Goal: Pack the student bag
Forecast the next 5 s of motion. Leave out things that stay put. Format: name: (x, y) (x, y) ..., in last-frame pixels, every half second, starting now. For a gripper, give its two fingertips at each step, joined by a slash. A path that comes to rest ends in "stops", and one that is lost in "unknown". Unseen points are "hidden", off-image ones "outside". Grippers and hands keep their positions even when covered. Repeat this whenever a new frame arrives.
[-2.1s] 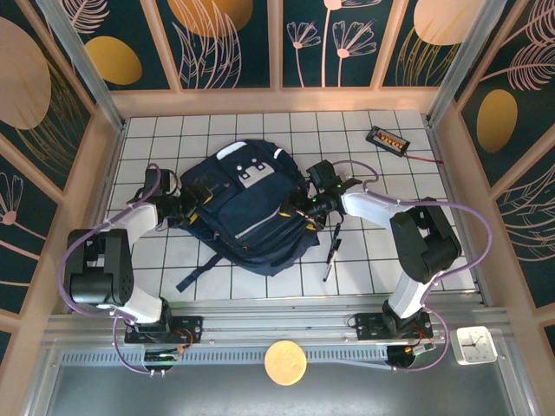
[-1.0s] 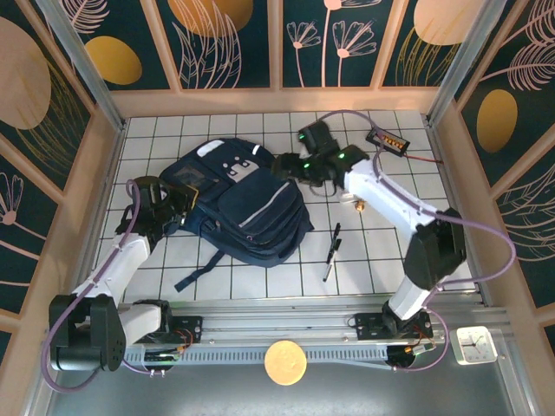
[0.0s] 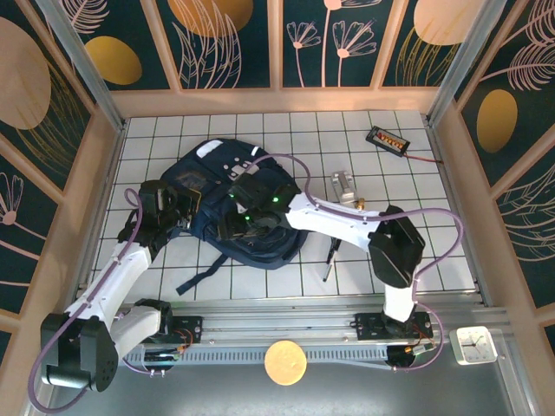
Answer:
robot's left gripper: (198, 197)/(198, 196) (210, 207)/(210, 206) (212, 205)/(212, 204) stops
robot's right gripper: (226, 234)/(242, 232) (260, 212)/(274, 216) (251, 216)/(272, 215) (246, 229)/(265, 231) (239, 229)/(255, 230) (244, 226)/(256, 227) (250, 227)/(256, 227) (253, 227)/(254, 227) (268, 229)/(268, 229) (255, 236)/(269, 234) (248, 234)/(265, 232)

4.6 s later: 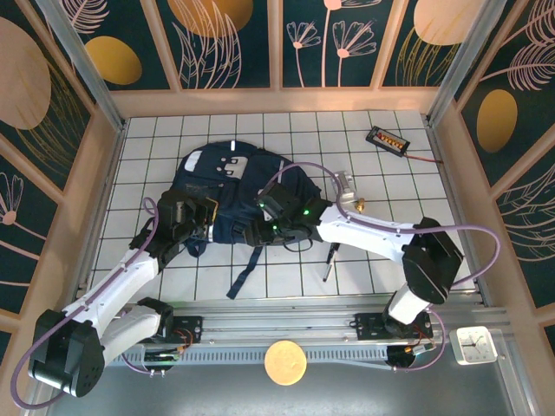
navy blue backpack: (242, 194) (242, 194) (241, 194) (241, 197) (235, 198) (229, 196) (226, 193) (225, 192) (226, 196) (228, 201) (227, 201)
robot's left gripper: (215, 206)/(215, 205) (215, 206)/(215, 205) (215, 206)/(215, 206) (213, 208)/(213, 207) (201, 214)/(201, 213) (193, 197)/(197, 190) (210, 234)/(219, 211) (224, 236)/(227, 215) (222, 233)/(222, 233) (220, 234)/(220, 233) (215, 243)/(231, 222)
robot's right gripper: (251, 238)/(266, 236) (248, 232)/(264, 230) (257, 232)/(262, 231) (261, 232)/(261, 232) (294, 221)/(294, 221) (277, 233)/(277, 233) (262, 237)/(262, 237) (250, 244)/(250, 244) (272, 218)/(272, 218) (247, 234)/(262, 225) (245, 237)/(262, 234)

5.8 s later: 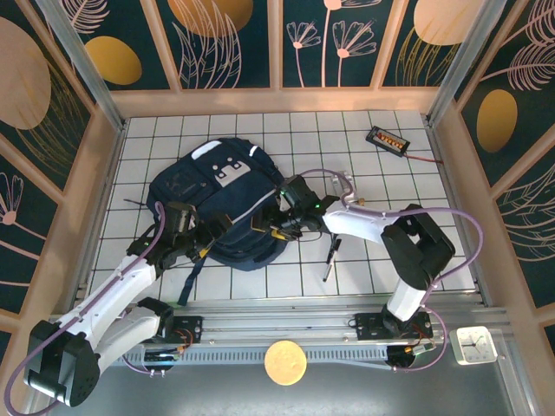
robot's left gripper: (209, 245)/(229, 225) (209, 246)/(228, 226) (208, 239)/(226, 219) (214, 226)/(222, 214) (218, 217)/(218, 216) (221, 213)/(221, 212) (222, 206)/(222, 204) stops
robot's right gripper: (255, 227)/(272, 233) (258, 214)/(260, 215) (253, 198)/(254, 198) (251, 192)/(251, 193) (244, 189)/(254, 193) (246, 207)/(258, 204) (253, 219)/(268, 212) (250, 228)/(266, 221) (250, 218)/(266, 212) (245, 218)/(260, 212) (244, 217)/(254, 213)

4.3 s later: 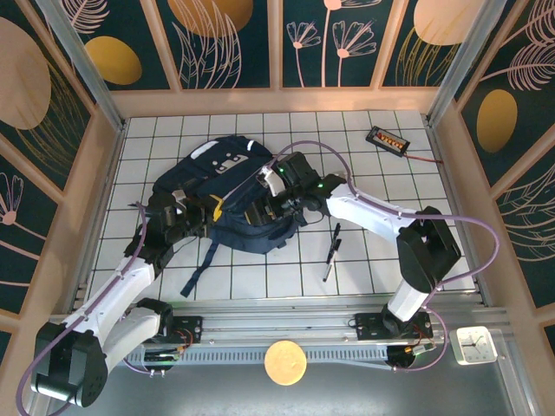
robot's left gripper: (222, 204)/(222, 203) (221, 203)/(221, 202) (221, 203)/(221, 202) (220, 204)/(220, 203) (221, 208)/(221, 206) (218, 207)/(219, 206) (218, 206)/(218, 205) (218, 206)/(218, 205) (218, 207)/(218, 206) (215, 212)/(216, 211) (212, 212)/(213, 211)
robot's right gripper: (247, 218)/(262, 213) (245, 217)/(255, 212) (245, 219)/(253, 215) (251, 217)/(252, 217) (258, 214)/(258, 214) (261, 219)/(270, 214) (252, 221)/(264, 212) (240, 225)/(252, 218) (242, 225)/(246, 222) (248, 224)/(249, 223) (254, 224)/(254, 223)

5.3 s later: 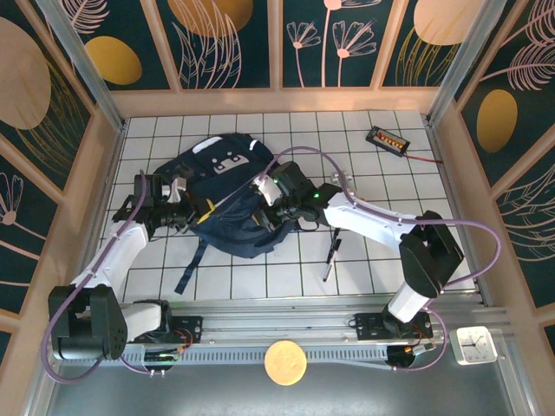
robot's left gripper: (209, 210)/(210, 209) (187, 230)/(201, 209) (198, 226)/(203, 202) (231, 238)/(234, 215) (226, 239)/(226, 238) (216, 243)/(216, 243) (224, 236)/(224, 235) (227, 220)/(235, 205) (223, 225)/(231, 200) (227, 225)/(229, 217) (219, 222)/(219, 221)
robot's right gripper: (259, 217)/(259, 216) (267, 214)/(267, 213) (255, 222)/(255, 222) (253, 226)/(253, 226) (256, 225)/(256, 225) (280, 204)/(281, 204) (275, 204)/(275, 204) (259, 216)/(259, 215) (243, 225)/(244, 225) (245, 226)/(245, 226) (275, 207)/(275, 206)

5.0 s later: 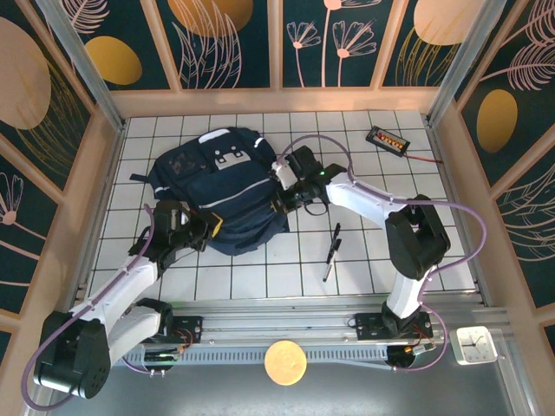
navy blue backpack: (222, 189) (225, 191) (222, 192) (221, 192) (221, 192) (221, 192) (220, 192) (215, 192) (212, 192) stops
robot's left gripper: (219, 222)/(219, 221) (220, 223)/(220, 222) (219, 226)/(219, 225) (212, 239)/(221, 222) (204, 195)/(225, 178) (199, 179)/(229, 178) (199, 190)/(228, 191) (201, 187)/(229, 194) (209, 185)/(232, 202) (221, 200)/(226, 204) (224, 205)/(225, 206)
robot's right gripper: (276, 206)/(276, 206) (287, 179)/(287, 179) (272, 162)/(272, 162) (303, 132)/(322, 116) (281, 161)/(299, 169) (264, 194)/(278, 202) (261, 191)/(269, 195) (259, 189)/(259, 189) (249, 179)/(249, 179) (246, 180)/(246, 180) (250, 172)/(263, 184)

